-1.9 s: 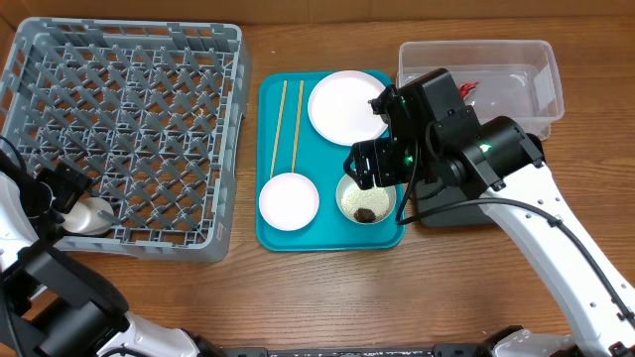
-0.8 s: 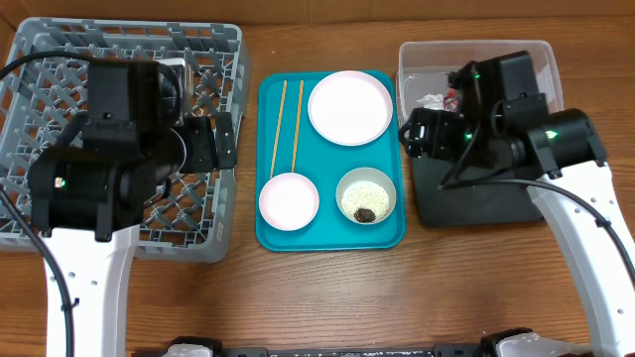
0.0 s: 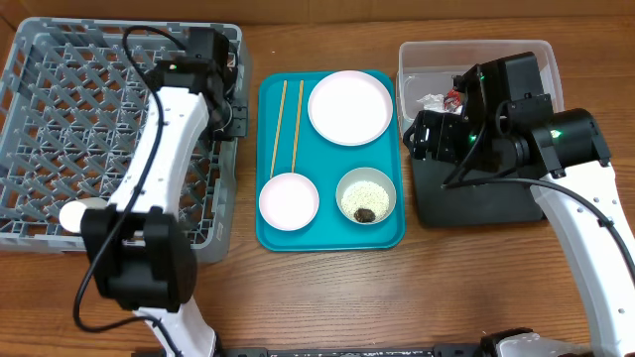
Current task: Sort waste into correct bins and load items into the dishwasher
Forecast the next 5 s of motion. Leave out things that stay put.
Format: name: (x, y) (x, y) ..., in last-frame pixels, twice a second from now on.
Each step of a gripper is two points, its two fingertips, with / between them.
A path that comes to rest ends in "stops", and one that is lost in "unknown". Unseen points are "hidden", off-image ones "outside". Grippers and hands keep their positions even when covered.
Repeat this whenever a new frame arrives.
robot's left gripper: (227, 131)/(230, 131) (216, 137)/(238, 137) (224, 136)/(227, 136) (225, 133)/(227, 133) (225, 132)/(227, 132) (201, 147)/(247, 136) (200, 125)/(253, 119) (157, 151)/(227, 146) (105, 210)/(181, 191) (97, 216)/(172, 190) (102, 210)/(177, 185)
robot's right gripper: (406, 140)/(452, 154) (406, 140)/(453, 155) (407, 141)/(453, 155) (407, 140)/(453, 155) (407, 141)/(453, 155) (407, 142)/(453, 157) (405, 139)/(452, 152) (386, 149)/(433, 156) (349, 170)/(381, 170) (340, 183)/(368, 184) (338, 195)/(355, 196)

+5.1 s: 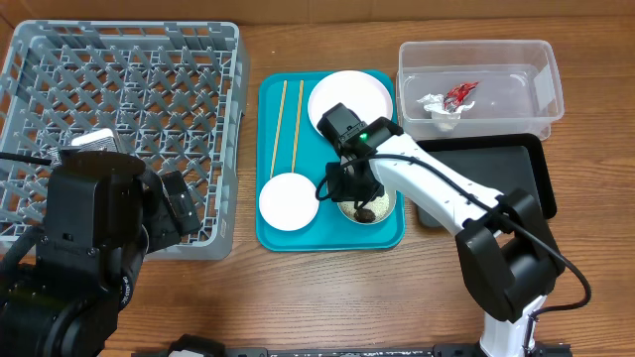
grey bowl: (366, 195) (373, 196) (375, 197) (374, 193) (390, 176) (430, 161) (431, 174) (452, 170) (444, 161) (452, 162) (457, 167)
white rice: (365, 200) (372, 201) (374, 202) (372, 199) (390, 182) (437, 168) (442, 180) (463, 184) (460, 196) stops
brown food scrap: (364, 214) (368, 215) (370, 215) (366, 210) (382, 189) (429, 174) hidden (463, 195) (493, 193) stops
robot's right gripper: (339, 197)/(353, 198) (344, 201)/(351, 202) (348, 200)/(349, 201) (348, 193)/(349, 193) (363, 174)/(363, 174) (414, 152)/(414, 152) (421, 164)/(421, 164) (454, 159)/(454, 159) (453, 152)/(453, 152) (462, 152)/(462, 152) (465, 154)/(465, 154)

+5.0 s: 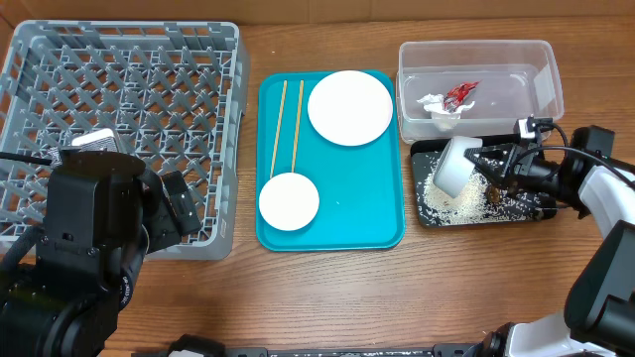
grey bowl: (457, 167) (450, 170) (440, 172) hidden (370, 195) stops
robot's left gripper: (103, 209)/(177, 185) (103, 209)/(177, 185) (103, 209)/(177, 185) (103, 209)/(177, 185) (103, 209)/(177, 185) (103, 209)/(177, 185) (148, 162)/(216, 141) (272, 123)/(319, 122) (288, 132)/(317, 132) (288, 141)/(307, 141) (294, 141)/(294, 141)
robot's right gripper: (465, 154)/(465, 154) (460, 158)/(460, 158) (432, 166)/(432, 166) (354, 191)/(354, 191) (345, 204)/(356, 201) (328, 168)/(364, 162) (383, 119)/(436, 135) (429, 127)/(477, 155) stops

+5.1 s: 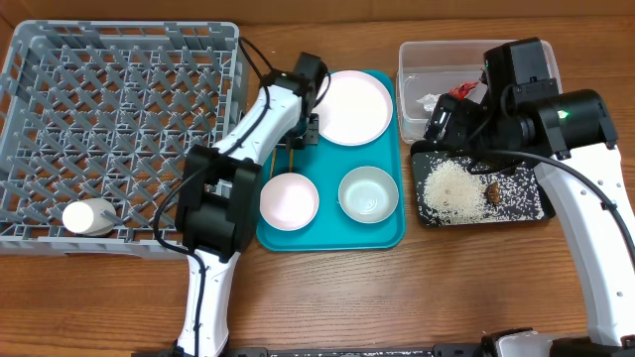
wooden chopstick: (293, 127) (265, 122) (238, 117) (214, 114) (213, 117) (216, 127) hidden hidden hidden hidden hidden
robot's left gripper: (290, 142)/(290, 142) (282, 108)/(282, 108) (230, 105)/(230, 105) (215, 118)/(216, 118) (212, 119)/(213, 119) (215, 128)/(216, 128) (212, 134)/(217, 134) (210, 127)/(216, 127) (275, 111)/(290, 112) (270, 127)/(287, 126) (273, 138)/(285, 138)

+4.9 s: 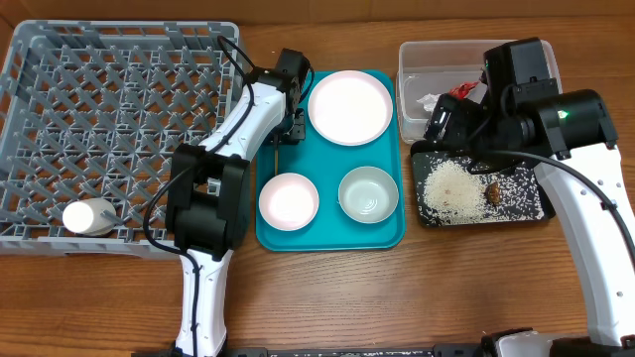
wooden chopstick: (277, 129) (277, 129) (278, 129) (278, 125) (269, 108) (254, 107) (235, 117) (216, 127) hidden hidden hidden
robot's left gripper: (272, 138)/(285, 138) (273, 139)/(284, 139) (277, 140)/(283, 140) (278, 143)/(278, 143) (276, 107)/(276, 107) (230, 108)/(231, 108) (215, 131)/(215, 131) (216, 130)/(217, 131) (214, 131)/(218, 131) (209, 111)/(213, 111) (199, 120)/(209, 120)

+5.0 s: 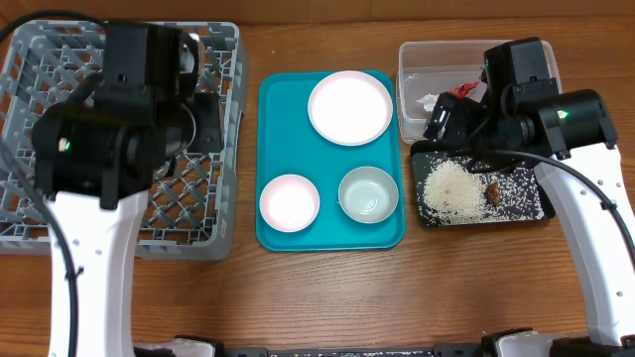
robot's left gripper: (199, 120)/(209, 120) (196, 134)/(261, 136) (211, 151)/(266, 151) (284, 173)/(311, 178) (283, 184)/(306, 187) (319, 199)/(331, 202) (312, 204)/(327, 207) (300, 186)/(317, 188) (260, 187)/(277, 187) (264, 209)/(272, 209) (275, 207)/(279, 207)
robot's right gripper: (429, 127)/(477, 155) (402, 132)/(445, 149) (373, 179)/(412, 188) (405, 159)/(445, 181) stops

